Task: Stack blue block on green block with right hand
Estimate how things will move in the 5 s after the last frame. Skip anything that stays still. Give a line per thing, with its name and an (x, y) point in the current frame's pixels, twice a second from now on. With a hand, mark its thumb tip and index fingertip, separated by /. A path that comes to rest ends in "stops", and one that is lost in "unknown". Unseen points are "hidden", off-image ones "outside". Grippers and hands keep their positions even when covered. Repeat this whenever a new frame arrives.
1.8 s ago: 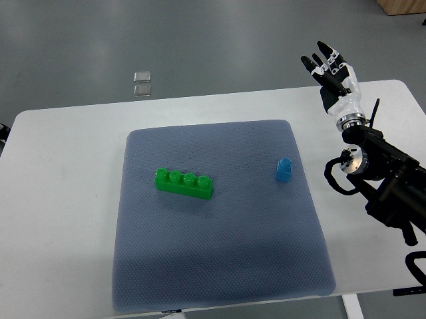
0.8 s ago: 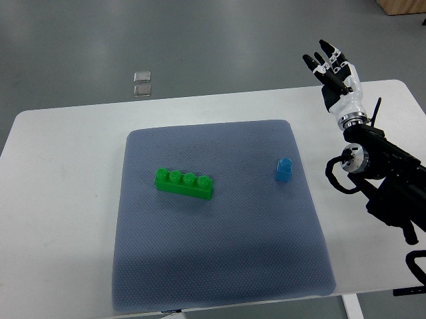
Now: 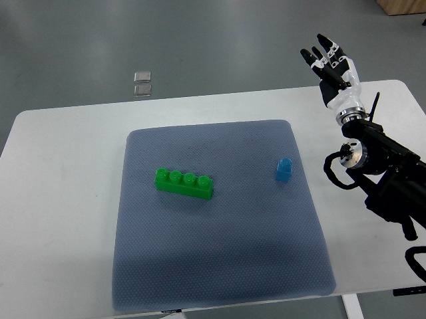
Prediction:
blue block: (284, 170) (284, 170) (284, 170) (284, 170) (284, 170) (284, 170) (284, 170) (284, 170) (284, 170) (280, 170) (274, 162)
white and black robot hand: (302, 51)/(319, 36) (312, 29)/(327, 3) (300, 102)/(283, 78) (298, 154)/(268, 140) (298, 169)/(269, 160) (299, 173)/(270, 163) (298, 173)/(271, 163) (298, 173)/(271, 163) (295, 174)/(271, 167) (289, 172)/(271, 167) (283, 164)/(267, 160)

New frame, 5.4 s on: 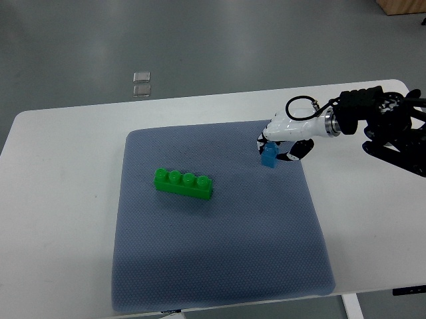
blue block: (270, 155) (209, 148) (200, 155) (190, 163) (181, 171) (183, 171) (186, 172) (188, 173) (187, 175) stops
white and black robot hand: (278, 157)/(262, 153) (219, 148)/(200, 146) (209, 156)/(190, 154) (200, 163)/(181, 162) (190, 171)/(171, 169) (192, 171)/(174, 169) (194, 171)/(176, 170) (197, 173)/(178, 171) (196, 175)/(178, 173) stops

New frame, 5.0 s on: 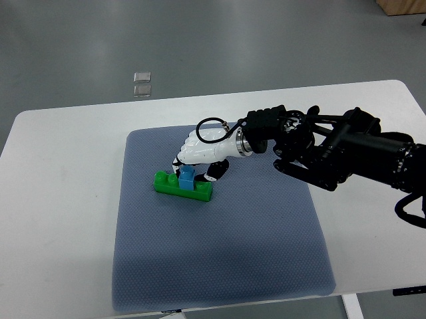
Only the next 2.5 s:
white and black robot hand: (196, 177)/(178, 176) (197, 175)/(178, 173) (199, 167)/(177, 162) (208, 157)/(180, 148) (199, 104)/(181, 77) (235, 54)/(239, 27)

